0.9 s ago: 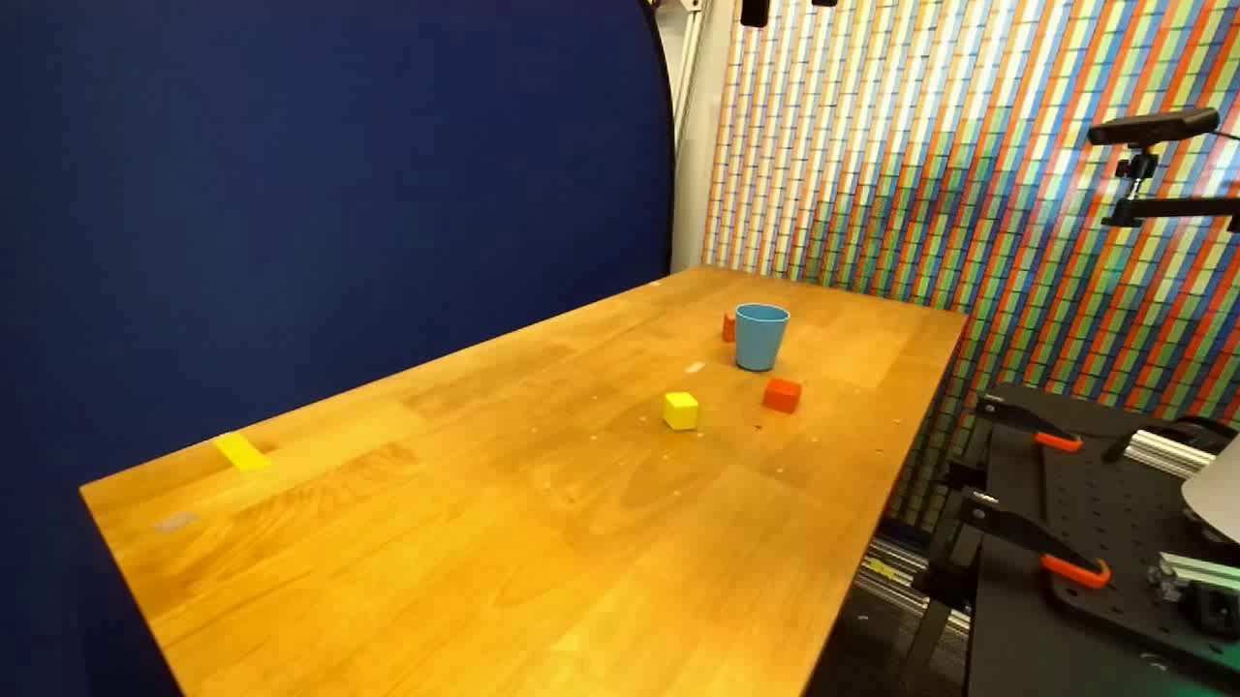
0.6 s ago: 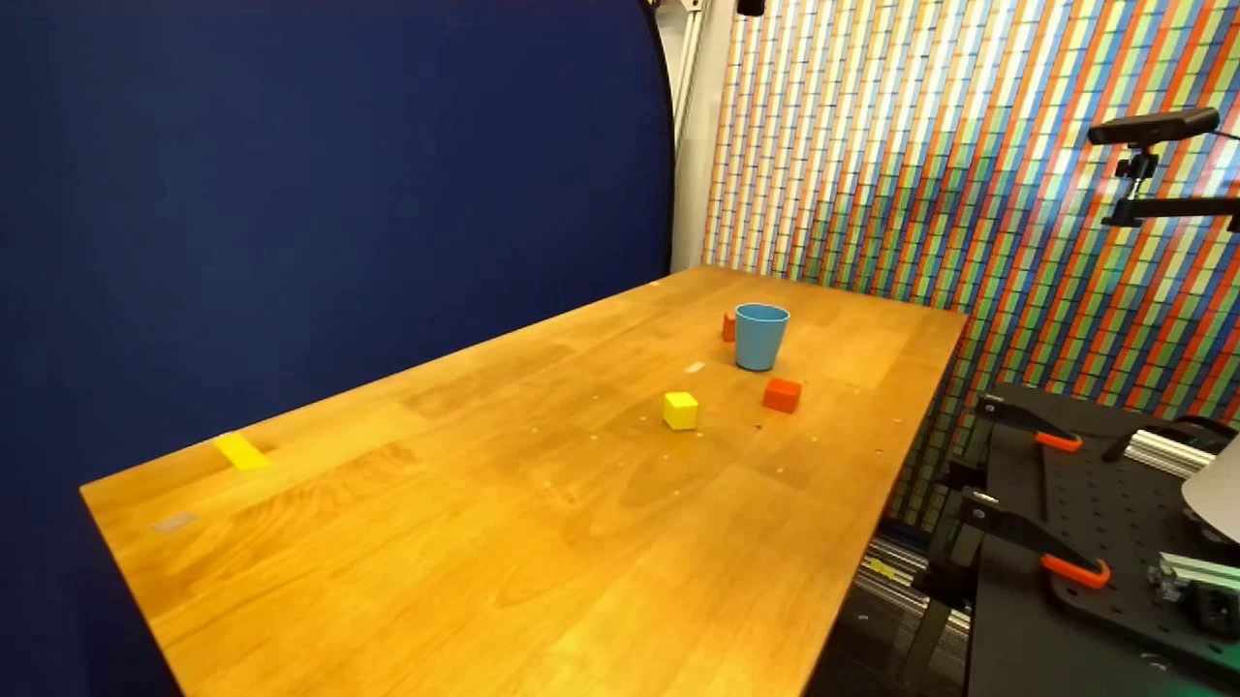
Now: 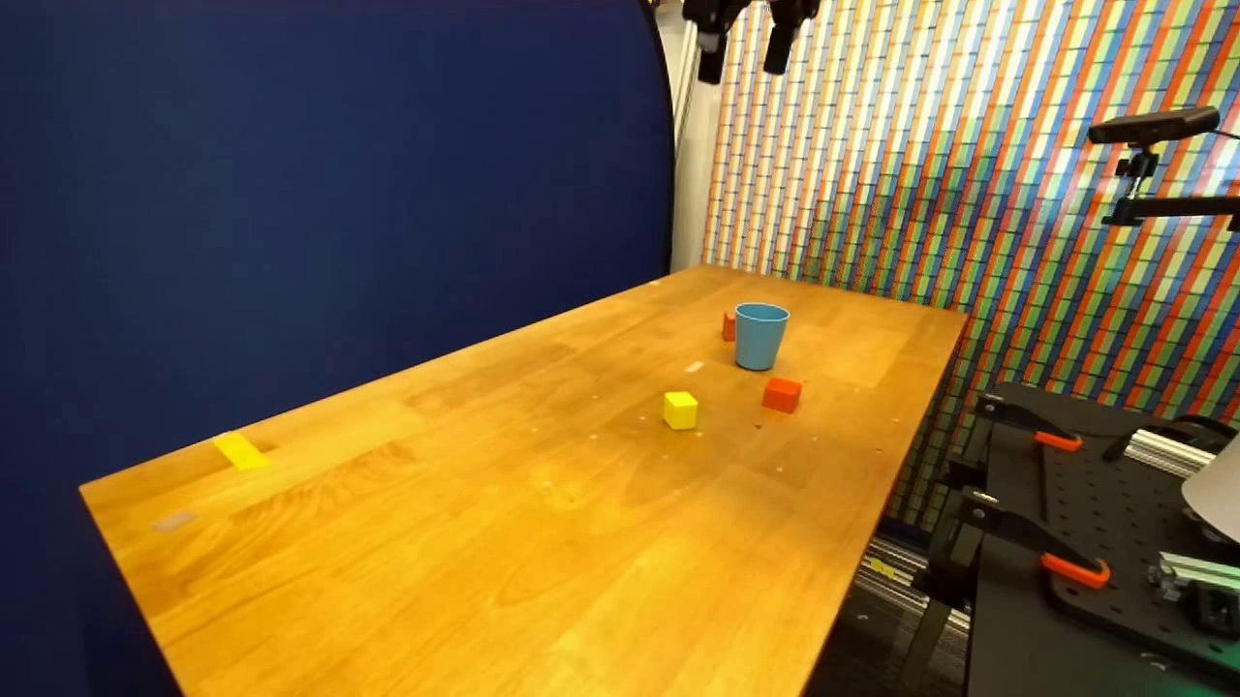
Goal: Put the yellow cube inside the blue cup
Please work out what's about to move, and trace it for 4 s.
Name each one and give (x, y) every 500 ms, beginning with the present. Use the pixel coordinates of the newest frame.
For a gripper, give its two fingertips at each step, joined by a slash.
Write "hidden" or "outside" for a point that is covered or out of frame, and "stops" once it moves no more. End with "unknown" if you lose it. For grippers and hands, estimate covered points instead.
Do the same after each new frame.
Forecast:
yellow cube: (680, 410) (680, 410) (680, 410) (680, 410) (681, 410) (690, 400) (717, 355) (745, 310) (761, 283)
gripper: (769, 72)/(711, 82) (704, 243)/(654, 244) (680, 340)/(623, 344) (706, 388)/(641, 400) (706, 409)/(659, 419) (693, 406)/(669, 411) (719, 316)/(695, 318) (758, 291)/(734, 293) (779, 288)/(756, 289)

